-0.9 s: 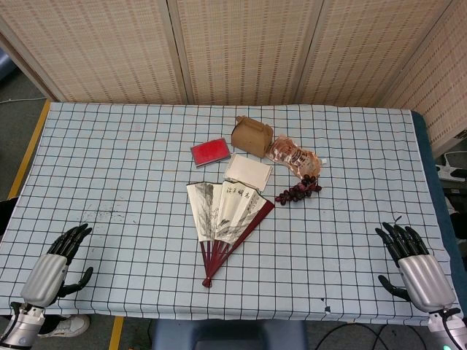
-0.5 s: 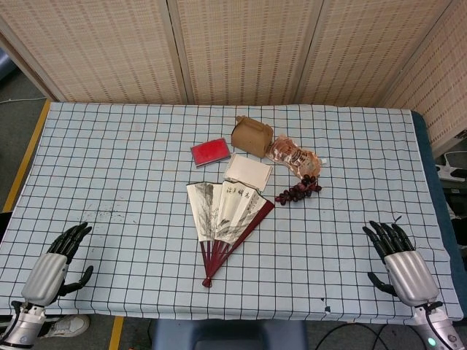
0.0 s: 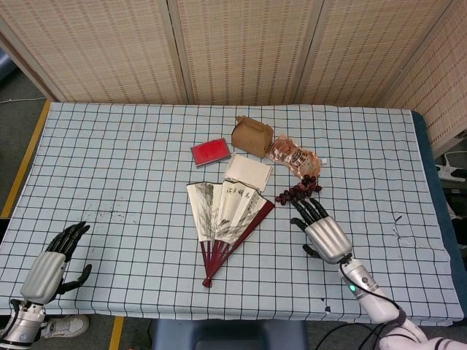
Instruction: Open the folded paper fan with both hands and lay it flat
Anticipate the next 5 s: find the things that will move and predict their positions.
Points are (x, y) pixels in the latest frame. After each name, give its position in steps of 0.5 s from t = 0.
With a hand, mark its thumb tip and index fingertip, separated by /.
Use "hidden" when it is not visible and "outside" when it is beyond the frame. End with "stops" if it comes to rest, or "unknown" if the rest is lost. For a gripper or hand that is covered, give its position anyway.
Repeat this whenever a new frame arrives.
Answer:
paper folding fan with dark red ribs: (225, 219) (225, 219) (225, 219) (223, 219) (212, 219) (187, 218) (171, 214) (166, 212) (162, 212) (161, 208) (168, 205)
left robot hand: (90, 265)/(90, 226) (89, 264)/(89, 226) (88, 263)/(88, 225) (88, 264)/(88, 225) (89, 264)/(92, 232) (114, 256)/(111, 220) (146, 243)/(141, 206) (152, 232)/(145, 197) (144, 223)/(143, 207) (133, 218)/(135, 208) (126, 217)/(126, 205)
right robot hand: (304, 246)/(291, 220) (273, 238)/(264, 216) (255, 233)/(246, 216) (248, 231)/(241, 218) (237, 229)/(234, 217) (216, 221)/(213, 210) (203, 216)/(200, 206) (199, 214)/(197, 205) (198, 214)/(196, 206) (199, 210)/(198, 202) (212, 203)/(211, 195)

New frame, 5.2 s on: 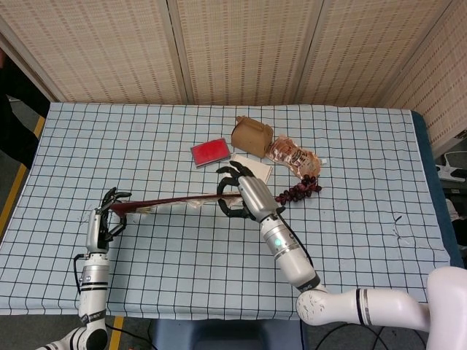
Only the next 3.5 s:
paper folding fan with dark red ribs: (172, 204) (183, 207) (196, 211) (212, 198) (230, 214) (253, 226) (264, 233) (264, 233)
left robot hand: (124, 217)/(123, 204) (121, 214)/(121, 204) (123, 215)/(121, 206) (120, 209)/(125, 190) (116, 210)/(120, 190) (117, 222)/(115, 194) (115, 241)/(109, 208) (109, 249)/(102, 213)
right robot hand: (220, 201)/(219, 192) (236, 202)/(234, 194) (251, 208)/(250, 201) (266, 211)/(261, 201) (287, 239)/(282, 227) (327, 265)/(315, 241) (351, 273)/(336, 230) (363, 271)/(351, 224)

